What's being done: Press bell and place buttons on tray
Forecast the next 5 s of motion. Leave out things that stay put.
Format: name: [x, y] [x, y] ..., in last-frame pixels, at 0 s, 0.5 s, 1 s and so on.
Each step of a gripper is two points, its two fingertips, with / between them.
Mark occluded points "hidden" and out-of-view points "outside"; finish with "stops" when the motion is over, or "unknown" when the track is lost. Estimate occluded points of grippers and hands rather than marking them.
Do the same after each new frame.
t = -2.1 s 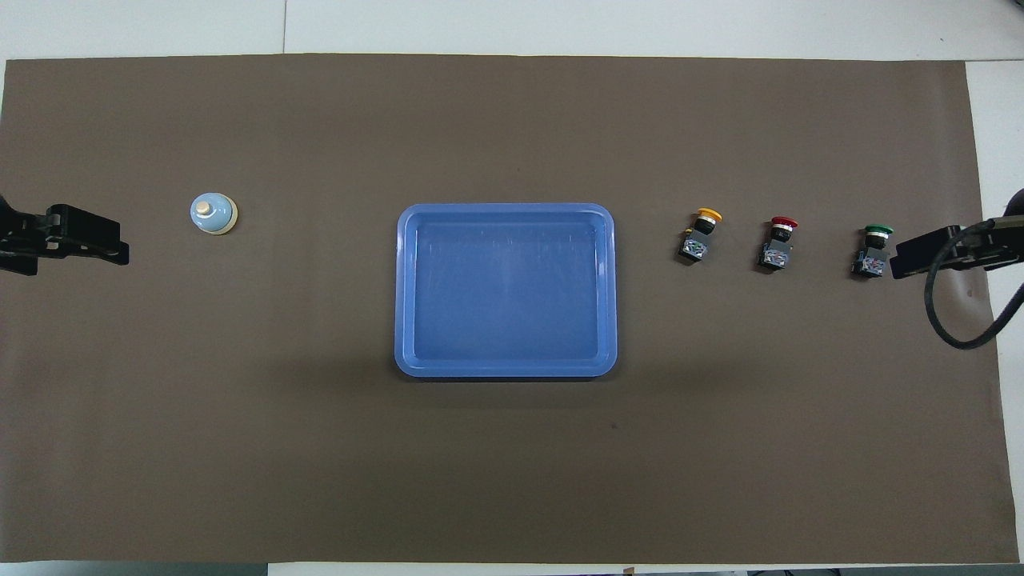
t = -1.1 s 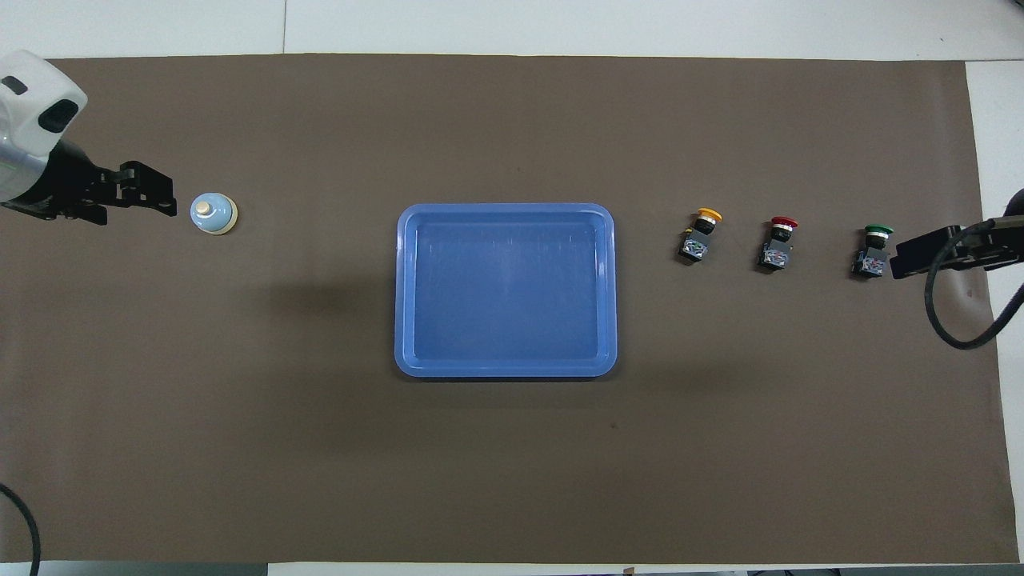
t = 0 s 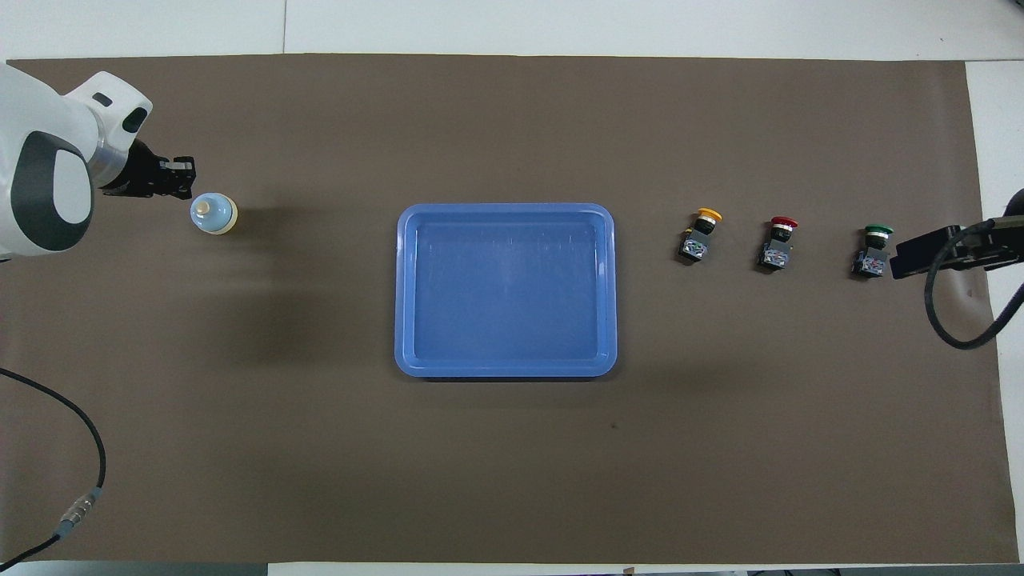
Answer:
yellow-capped push button: [699, 235] [699, 235] [699, 235] [699, 235] [699, 235] [699, 235] [699, 235] [699, 235] [700, 234] [676, 234] [594, 251]
robot's left gripper: [181, 189]/[181, 189] [201, 192]/[201, 192] [201, 192]/[200, 192] [132, 167]/[132, 167] [47, 219]/[17, 226] [72, 263]/outside [78, 261]/outside [86, 262]/[2, 276] [91, 274]/[7, 284] stops
robot's right gripper: [986, 258]/[900, 267] [986, 258]/[900, 267] [984, 259]/[898, 267] [985, 259]/[898, 267] [953, 258]/[867, 262] [809, 263]/[737, 252] [744, 267]/[687, 254] [729, 244]/[676, 229] [710, 244]/[680, 233] [699, 234]/[674, 228] [593, 272]/[567, 268]

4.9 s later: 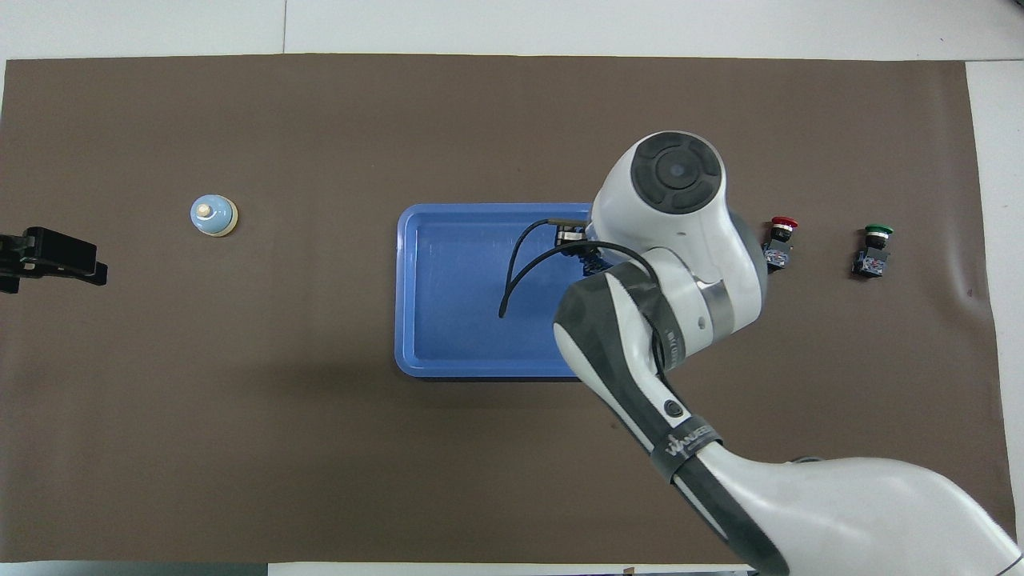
yellow-capped push button: [594, 251] hidden [570, 301] stops
red-capped push button: [778, 243] [778, 243] [778, 243] hidden [778, 243] [778, 243] [778, 243] [757, 223] hidden hidden hidden
robot's right gripper: [608, 260]/[581, 256] [578, 304]/[554, 302] [597, 305]/[543, 294] [716, 250]/[657, 228] [824, 242]/[768, 223] [796, 258]/[745, 240] [779, 259]/[754, 251] [765, 241]/[739, 235] [612, 253]/[584, 249] [504, 302]/[478, 298] [520, 301]/[496, 296]

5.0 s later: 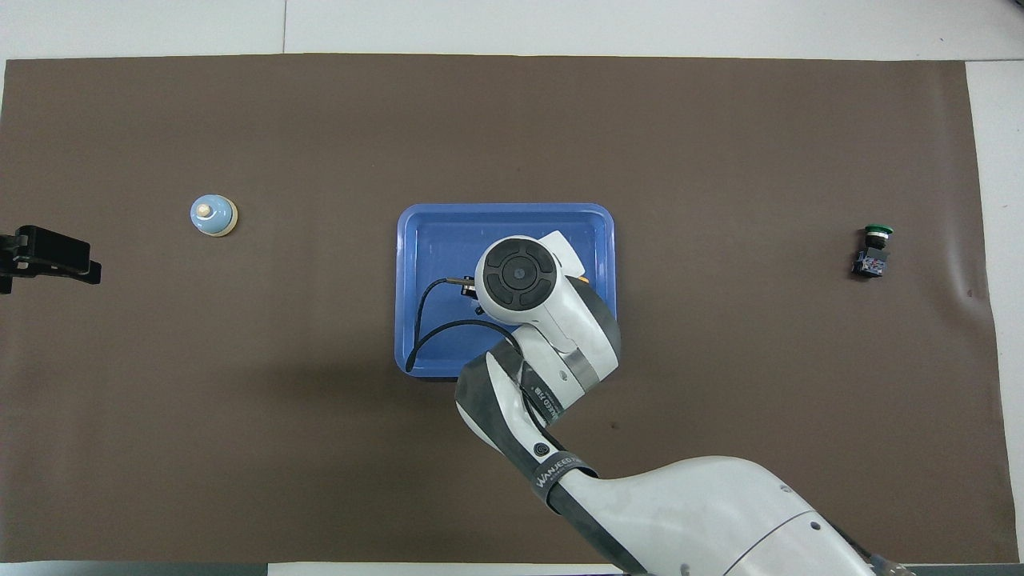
green-capped push button: [874, 251] [874, 251] [874, 251] hidden [874, 251] [874, 251] [868, 245] [853, 229] [693, 225] hidden hidden
robot's right gripper: [520, 300]/[496, 295] [535, 308]/[490, 298] [650, 250]/[589, 227] [843, 214]/[779, 196] [920, 232]/[859, 217] [900, 250]/[844, 236] [877, 259]/[849, 253] [866, 243]/[840, 239] [724, 226]/[695, 221] [528, 289]/[501, 284] [470, 305]/[444, 300]

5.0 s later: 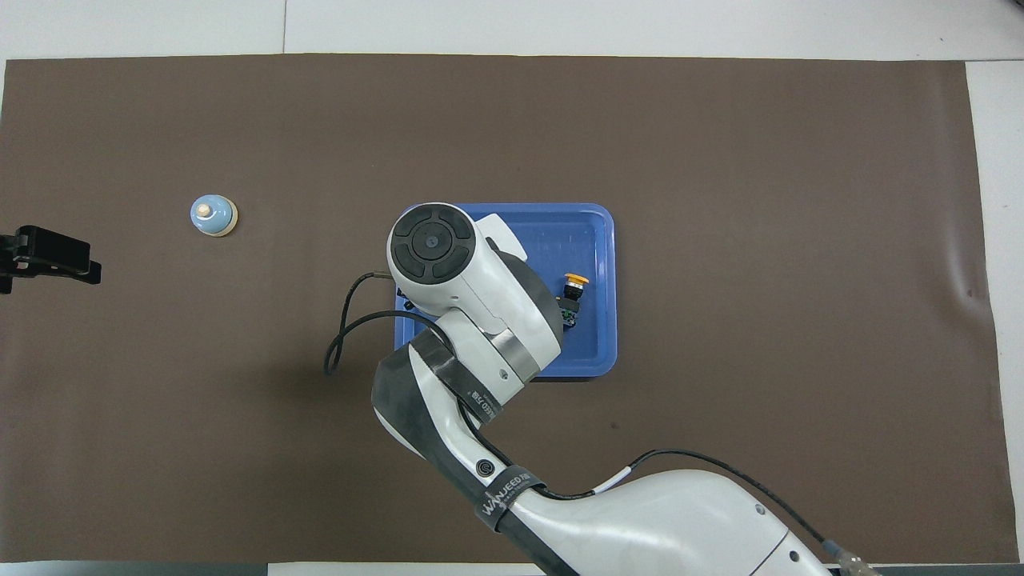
robot's left gripper: [85, 275]/[0, 286] [85, 275]/[0, 286] [85, 275]/[0, 286] [85, 275]/[1, 286] [87, 251]/[43, 257] [146, 201]/[145, 201] [182, 190]/[182, 191] [190, 194]/[189, 194] [197, 201]/[196, 201] [193, 199]/[192, 199] [110, 192]/[109, 192]
robot's right gripper: [470, 305]/[445, 301] [470, 305]/[445, 301] [468, 316]/[437, 309] [537, 266]/[478, 242] [753, 202]/[679, 187] [938, 212]/[854, 211] [995, 246]/[901, 246] stops

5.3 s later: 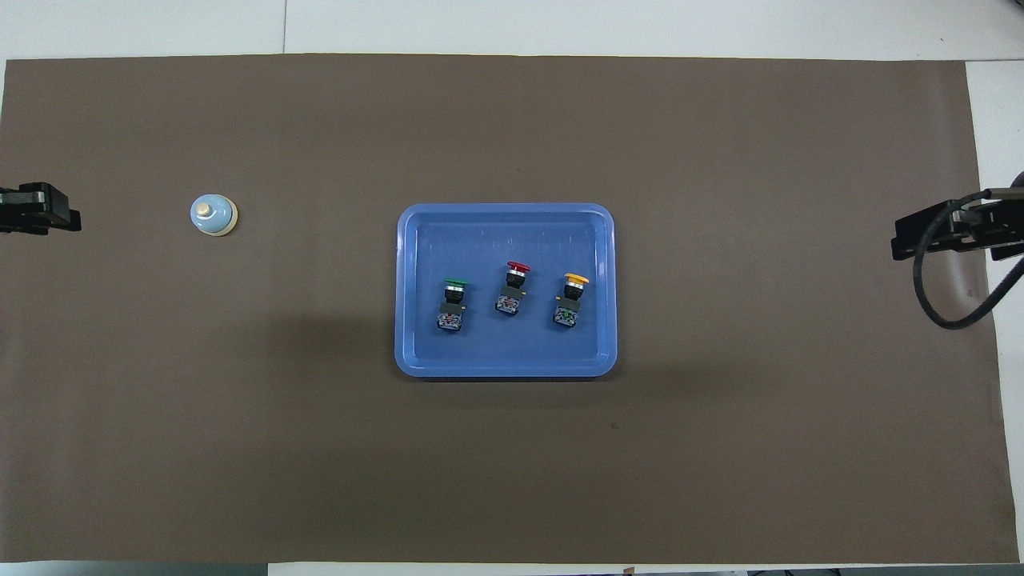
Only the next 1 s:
robot's left gripper: [64, 223]/[31, 228] [98, 251]/[13, 260] [112, 267]/[28, 275]

